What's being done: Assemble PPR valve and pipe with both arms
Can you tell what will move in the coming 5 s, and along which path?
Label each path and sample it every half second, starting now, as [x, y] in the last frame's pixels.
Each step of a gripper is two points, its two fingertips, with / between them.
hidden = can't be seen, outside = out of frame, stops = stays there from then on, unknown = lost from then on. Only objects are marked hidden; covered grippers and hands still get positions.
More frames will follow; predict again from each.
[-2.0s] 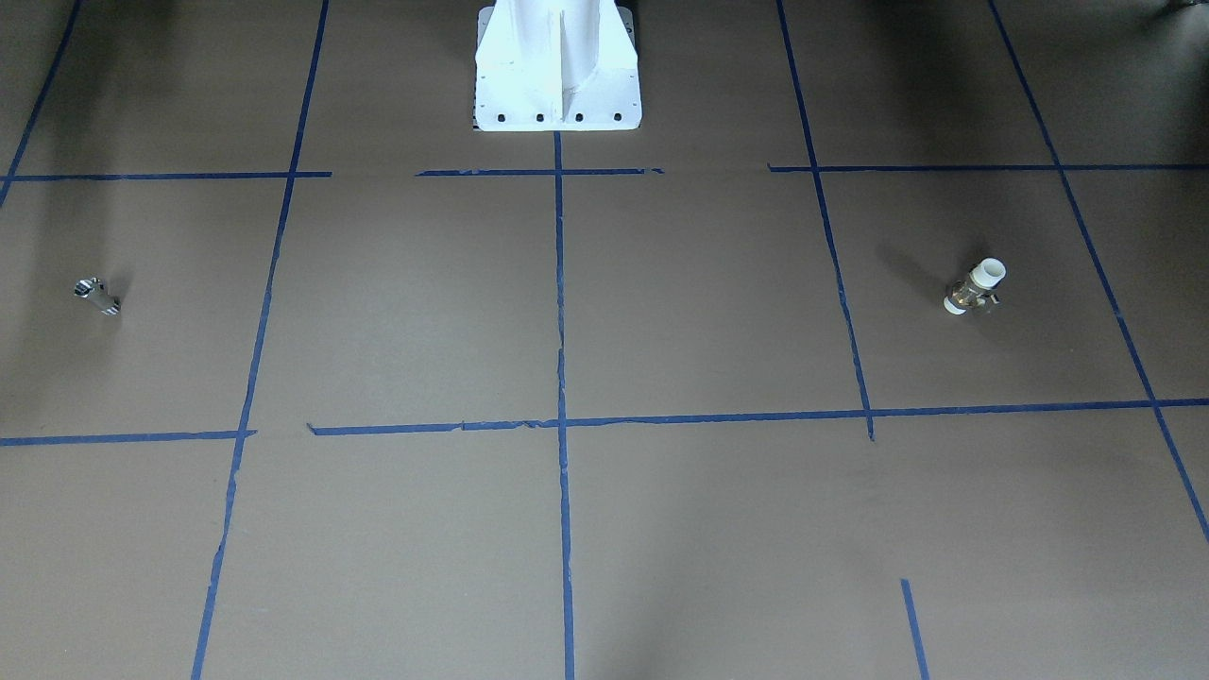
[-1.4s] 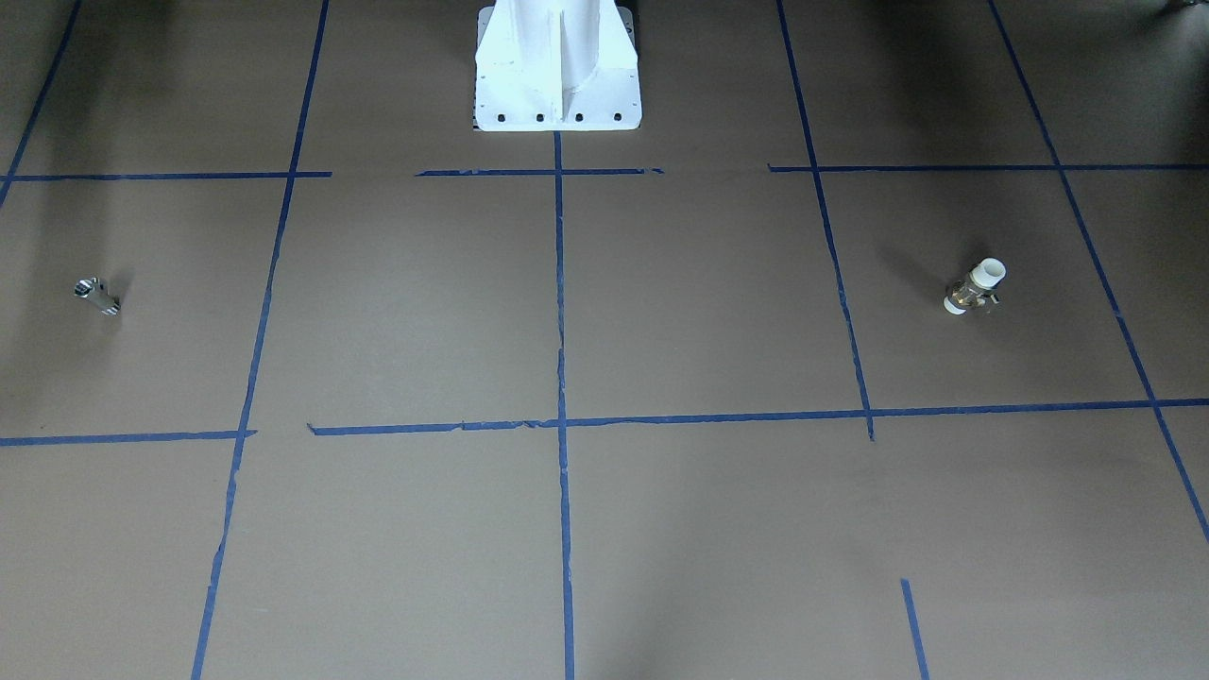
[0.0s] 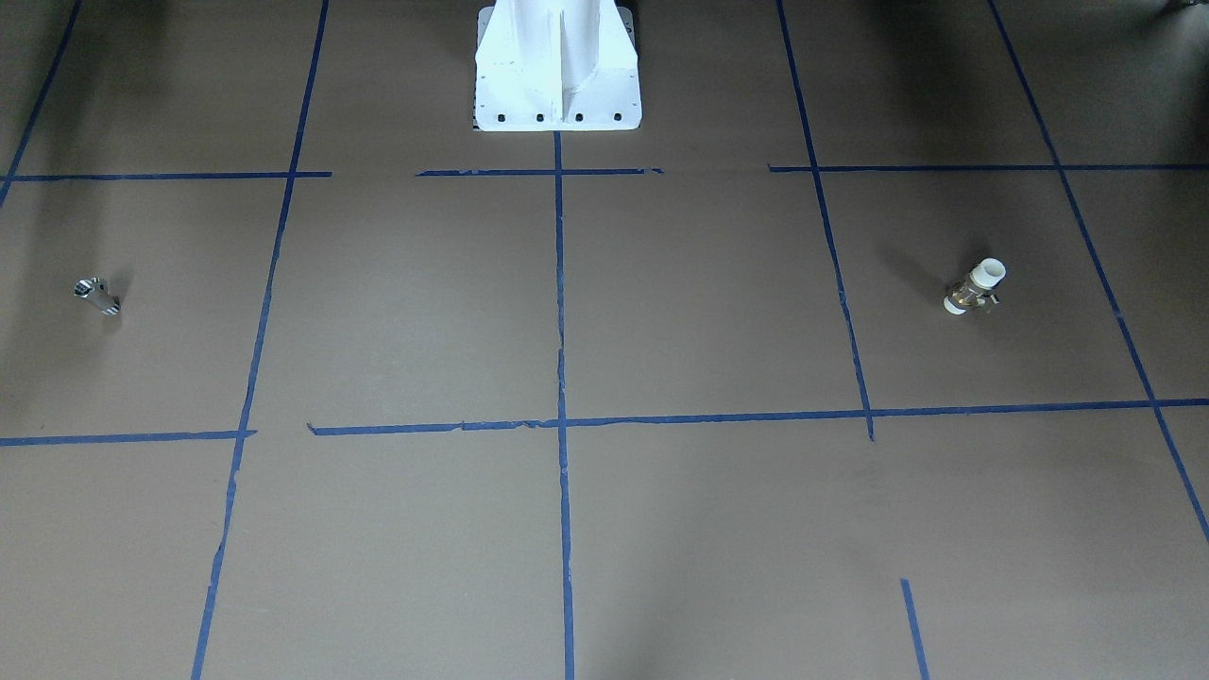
white and brass PPR valve: [975, 287] [975, 287] [975, 287] [975, 287] [975, 287] [968, 287] [940, 285] [911, 284] [800, 293] [673, 304] [561, 313]
robot's left gripper: outside [1191, 209]/[1130, 205] [1097, 252]/[1034, 253] [1031, 269]/[971, 275] [1025, 274]/[966, 281] [1008, 275]/[959, 280] [986, 276]/[963, 278] [943, 271]/[918, 270] [755, 265]/[727, 266] [602, 295]/[574, 299] [570, 304]/[543, 308]

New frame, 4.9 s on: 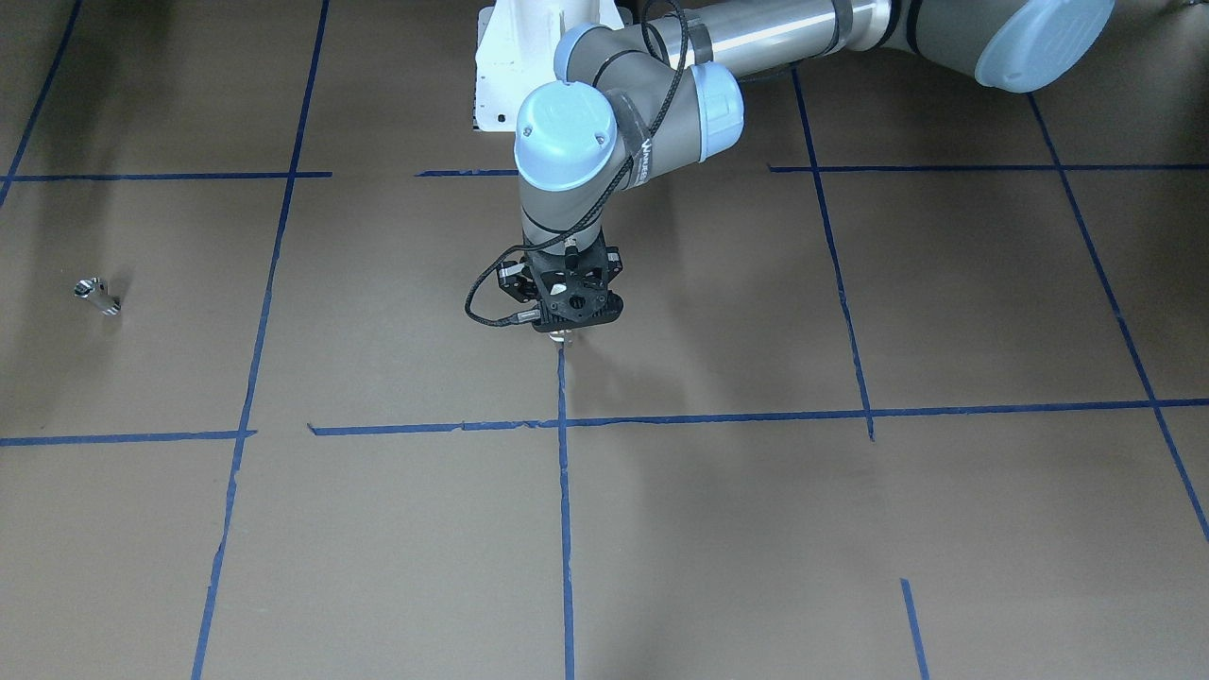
chrome pipe fitting: [96, 295] [96, 295] [96, 295] [96, 295] [96, 295] [96, 295] [96, 295] [96, 295] [96, 295] [96, 295] [165, 281]
robot's left gripper: [570, 304]/[543, 308] [570, 302]/[544, 306] [573, 301]/[547, 305] [577, 301]/[545, 305] [589, 289]/[523, 294] [605, 239]/[533, 236] [629, 218]/[557, 211] stops
robot's right gripper: outside outside outside outside outside [53, 260]/outside [109, 283]/[36, 298] [120, 290]/[50, 300] [131, 294]/[67, 304] [120, 301]/[96, 305] [148, 288]/[129, 292]

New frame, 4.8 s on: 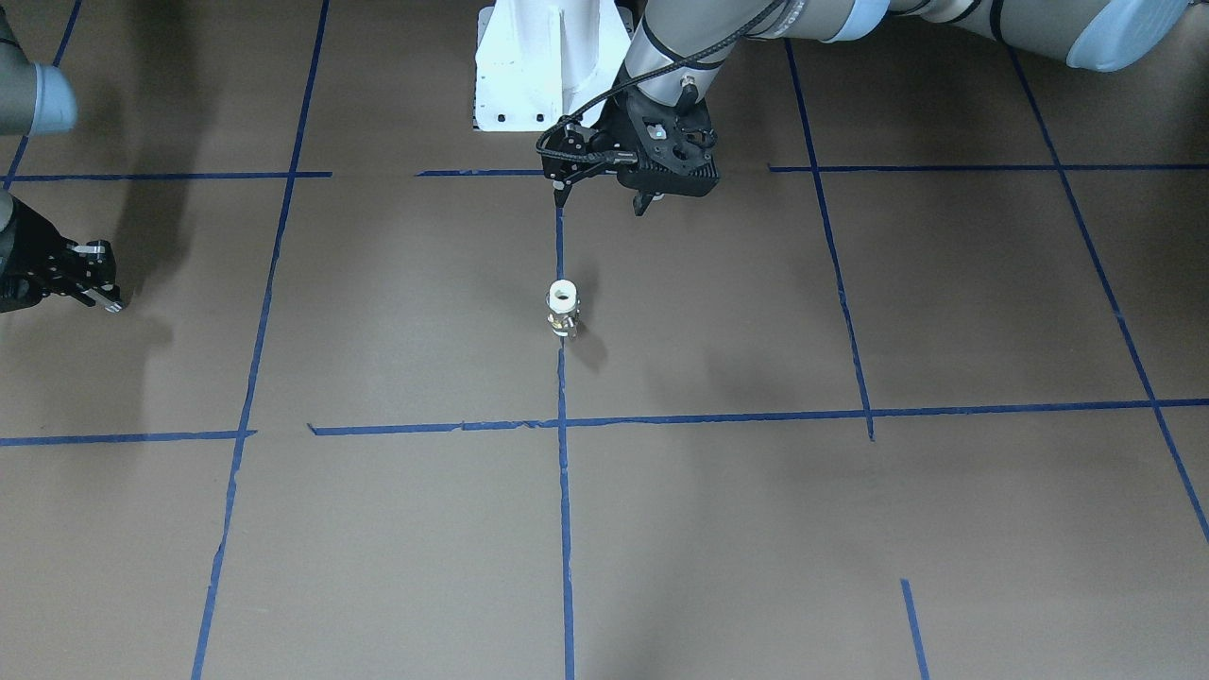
chrome pipe fitting: [96, 295] [246, 266] [385, 247] [497, 250] [546, 257] [552, 268] [558, 278] stops
robot's left gripper: [631, 214]/[558, 206] [652, 210]/[581, 202] [718, 232]/[651, 227] [782, 252]/[716, 250] stops
robot's right gripper: [122, 298]/[102, 302] [227, 272]/[209, 275] [426, 243]/[409, 244] [532, 239]/[511, 236] [575, 276]/[556, 269] [587, 289]/[568, 282] [577, 292]/[558, 284] stops

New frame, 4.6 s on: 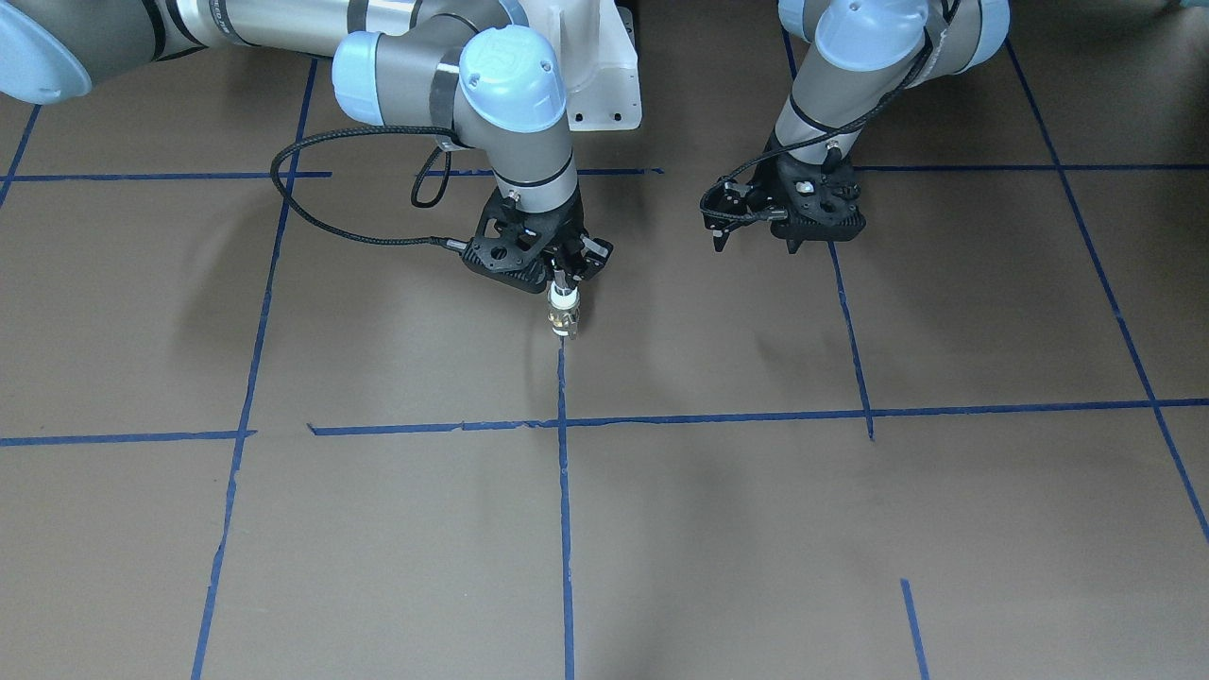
robot's left gripper: [785, 251]/[718, 249] [786, 251]/[719, 249] [787, 250]/[720, 248] [787, 250]/[720, 248] [788, 247]/[720, 243] [860, 245]/[790, 234] [984, 234]/[913, 217] [1120, 216]/[1044, 194] outside/[1171, 186] outside/[1198, 167] outside/[1197, 162]
robot's right gripper: [577, 287]/[558, 280] [577, 287]/[558, 280] [583, 290]/[549, 278] [591, 291]/[541, 273] [573, 255]/[506, 237] [436, 229]/[369, 220] [313, 247]/[241, 241] [159, 238]/[80, 240] outside outside outside

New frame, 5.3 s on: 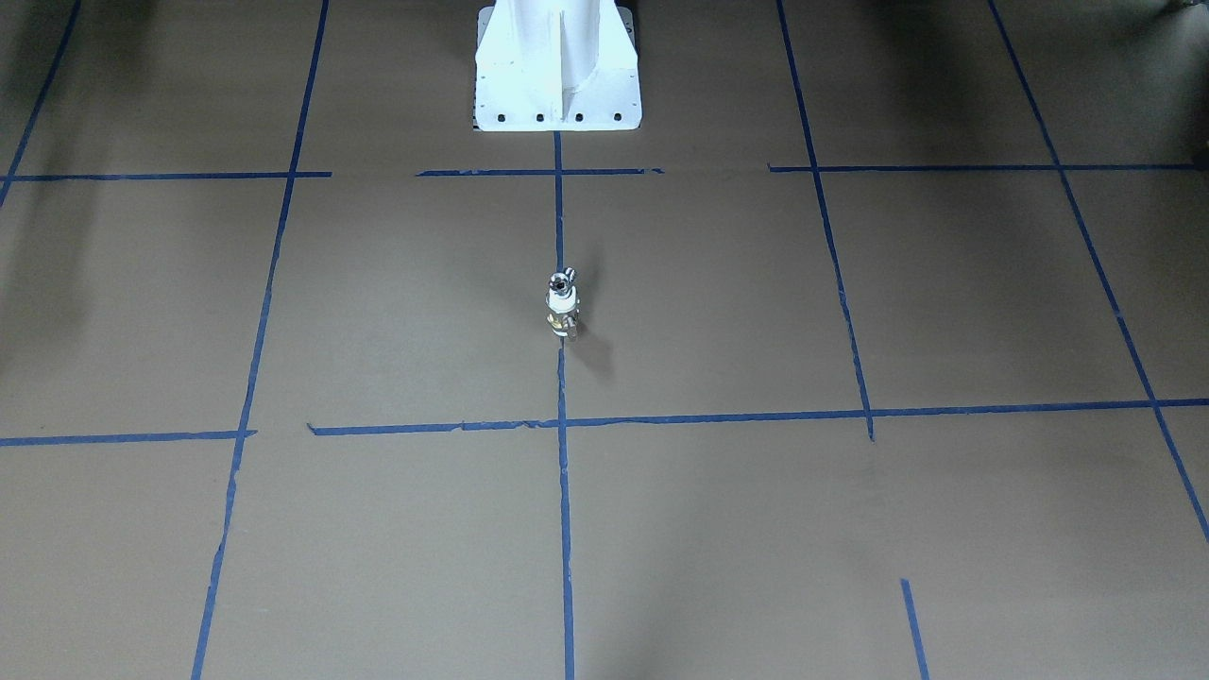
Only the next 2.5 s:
robot's left gripper: outside/[1198, 166] outside/[1198, 164] outside/[1198, 163] outside/[1197, 162] outside/[1200, 166] outside

